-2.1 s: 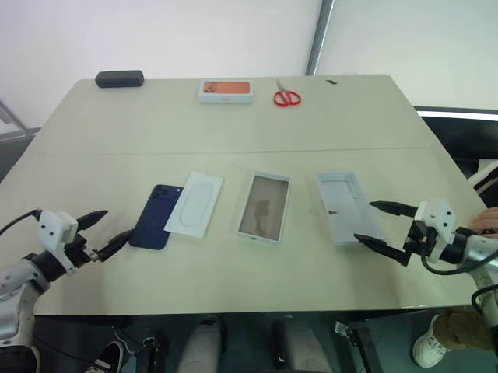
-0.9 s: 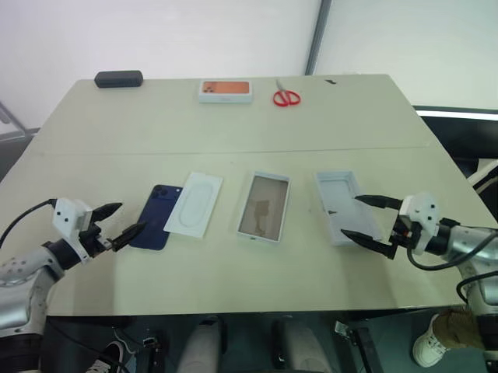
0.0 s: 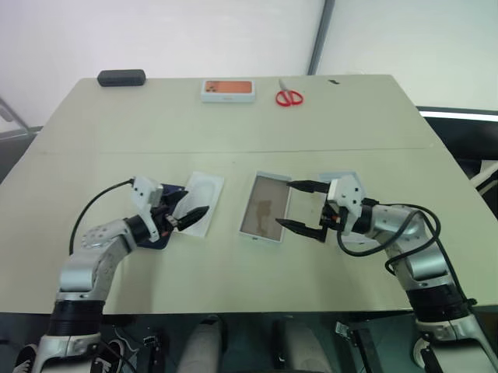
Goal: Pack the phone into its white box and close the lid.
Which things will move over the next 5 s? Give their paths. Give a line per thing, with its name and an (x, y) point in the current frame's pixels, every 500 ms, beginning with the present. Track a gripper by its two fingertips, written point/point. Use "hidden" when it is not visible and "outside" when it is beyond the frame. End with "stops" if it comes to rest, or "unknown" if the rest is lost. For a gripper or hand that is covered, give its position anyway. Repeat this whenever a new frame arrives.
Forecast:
white cardboard insert: (195, 204) (203, 204) (213, 206) (219, 211) (219, 211) (220, 212) (222, 213) (223, 213) (225, 214) (224, 210) (218, 199)
white box base with brown interior: (265, 207) (265, 207) (267, 208) (272, 211) stops
left gripper: (188, 191)/(209, 207) (209, 201)/(229, 213) (225, 207)/(244, 217) (235, 206)/(254, 214) (216, 205)/(233, 213) (202, 211)/(215, 217) (208, 229)/(213, 231) (217, 208)/(214, 209) (218, 213)/(216, 215) (214, 210)/(211, 211) (205, 200)/(203, 202)
right gripper: (286, 183)/(275, 219) (288, 183)/(276, 218) (289, 182)/(276, 217) (289, 181)/(276, 216) (281, 184)/(272, 221) (275, 186)/(268, 224) (276, 185)/(268, 223) (274, 184)/(267, 223) (274, 182)/(266, 221) (273, 185)/(266, 224) (270, 203)/(264, 235)

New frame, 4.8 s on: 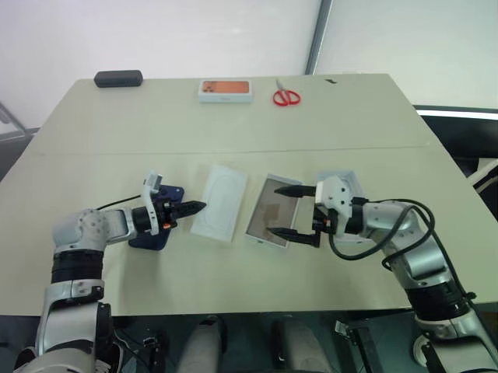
white cardboard insert: (219, 203) (215, 192) (221, 184) (233, 186) (238, 191) (241, 197) (244, 202) (246, 209) stops
white box base with brown interior: (274, 211) (274, 211) (258, 213) (248, 212) stops
left gripper: (207, 204)/(205, 205) (202, 195)/(199, 196) (207, 186)/(205, 189) (219, 189)/(217, 191) (224, 192)/(222, 194) (227, 197)/(225, 199) (230, 202)/(227, 204) (227, 197)/(229, 199) (190, 187)/(203, 196) (181, 187)/(199, 198) (181, 185)/(199, 195)
right gripper: (273, 190)/(266, 228) (265, 223)/(261, 245) (254, 240)/(252, 248) (251, 226)/(247, 253) (259, 212)/(254, 251) (270, 201)/(263, 238) (280, 190)/(272, 226) (273, 180)/(263, 211) (245, 198)/(242, 206) (241, 210)/(240, 212) (239, 210)/(239, 212)

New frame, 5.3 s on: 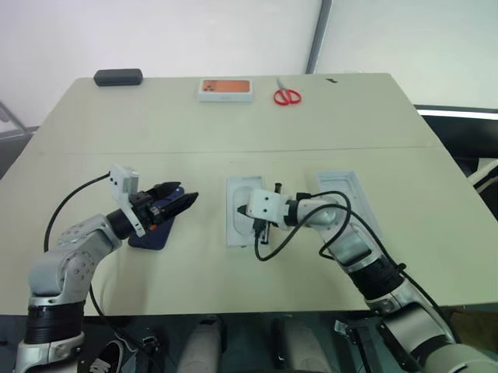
dark blue phone: (156, 217) (156, 217) (155, 217) (153, 218) (151, 219) (151, 219) (157, 219) (169, 220) (172, 219) stops
left gripper: (181, 183)/(199, 193) (178, 180)/(196, 187) (169, 181)/(185, 187) (156, 187)/(170, 191) (143, 192)/(154, 195) (137, 205)/(145, 207) (146, 213)/(154, 216) (163, 216)/(170, 218) (175, 217)/(177, 219) (184, 209)/(180, 216) (184, 208)/(181, 214)
right gripper: (237, 208)/(237, 211) (241, 202)/(241, 204) (239, 194)/(238, 197) (230, 186)/(230, 188) (222, 177)/(221, 179) (196, 197)/(196, 200) (185, 211)/(185, 214) stops

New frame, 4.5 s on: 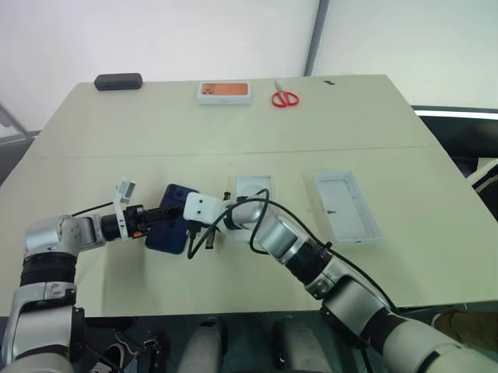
white cardboard insert: (253, 207) (253, 207) (253, 207) (252, 207) (251, 207) (251, 207) (251, 207) (251, 207) (251, 207) (251, 207) (242, 208)
dark blue phone: (173, 218) (174, 217) (174, 216) (175, 219) (176, 219) (177, 217) (174, 217) (175, 216) (182, 216) (183, 216) (188, 210)
white box base with brown interior: (253, 210) (253, 210) (253, 210) (252, 210) (251, 210) (251, 210) (251, 210) (251, 210) (251, 210) (251, 209) (242, 210)
left gripper: (184, 209)/(180, 216) (184, 208)/(181, 214) (184, 209)/(181, 214) (184, 214)/(181, 218) (186, 215)/(183, 218) (188, 213)/(185, 216) (183, 211)/(181, 214) (184, 210)/(182, 213) (191, 210)/(189, 213) (192, 210)/(190, 213) (197, 204)/(194, 207)
right gripper: (188, 211)/(188, 214) (188, 211)/(188, 214) (188, 211)/(188, 214) (195, 210)/(195, 213) (202, 208)/(202, 211) (200, 208)/(199, 213) (213, 204)/(210, 220) (238, 210)/(234, 237) (248, 227)/(247, 247) (247, 230)/(245, 244) (240, 227)/(237, 248)

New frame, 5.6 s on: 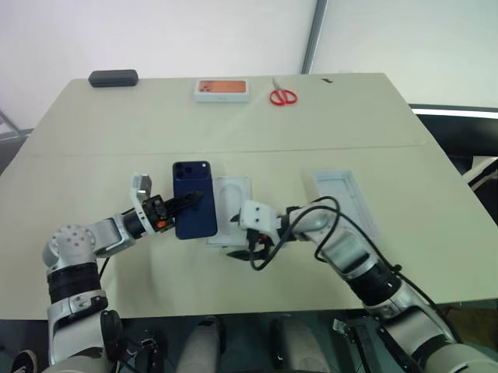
dark blue phone: (195, 200) (219, 202) (226, 202) (226, 203) (225, 205) (229, 209) (231, 209) (231, 211) (231, 211) (250, 207) (267, 208)
white box base with brown interior: (230, 212) (230, 212) (230, 212) (230, 212) (230, 212) (231, 212) (231, 212) (231, 212) (231, 212) (250, 209) (267, 209)
white box lid: (347, 207) (347, 207) (347, 207) (347, 207) (347, 207) (347, 207) (347, 207) (347, 207) (347, 207) (354, 209) (357, 210)
left gripper: (203, 194)/(201, 197) (228, 198)/(226, 201) (238, 191)/(235, 194) (239, 191)/(236, 195) (239, 194)/(236, 197) (242, 203)/(238, 205) (237, 203)/(233, 206) (210, 204)/(206, 206) (205, 209)/(202, 210) (228, 208)/(227, 210) (246, 209)/(245, 211)
right gripper: (230, 221)/(226, 254) (270, 198)/(262, 231) (277, 196)/(269, 228) (273, 195)/(264, 227) (267, 195)/(259, 226) (265, 193)/(256, 225) (263, 194)/(254, 225) (261, 194)/(254, 226) (259, 209)/(259, 211) (272, 205)/(272, 207) (288, 206)/(288, 208)

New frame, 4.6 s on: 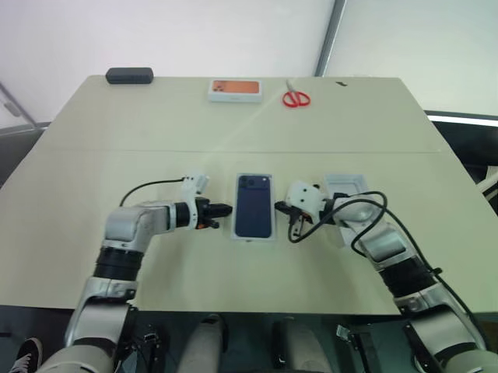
dark blue phone: (254, 207) (270, 208) (287, 209) stops
white box base with brown interior: (254, 208) (270, 209) (287, 210) stops
white box lid: (356, 210) (357, 210) (358, 210) (359, 209) (361, 208) (368, 208) (365, 209) (364, 209) (352, 199) (320, 172) (287, 152)
left gripper: (233, 208)/(232, 211) (249, 209)/(248, 211) (265, 210)/(264, 211) (265, 209)/(265, 211) (247, 204)/(249, 206) (228, 194)/(233, 199) (210, 192)/(217, 209) (211, 194)/(218, 216) (213, 193)/(221, 215) (216, 191)/(225, 212) (218, 185)/(228, 204)
right gripper: (275, 204)/(275, 207) (291, 206)/(291, 209) (307, 208)/(307, 211) (313, 206)/(313, 209) (322, 195)/(321, 198) (330, 193)/(326, 200) (339, 204)/(331, 211) (334, 209)/(330, 213) (325, 201)/(324, 203) (300, 176)/(301, 179) (275, 155)/(277, 158)

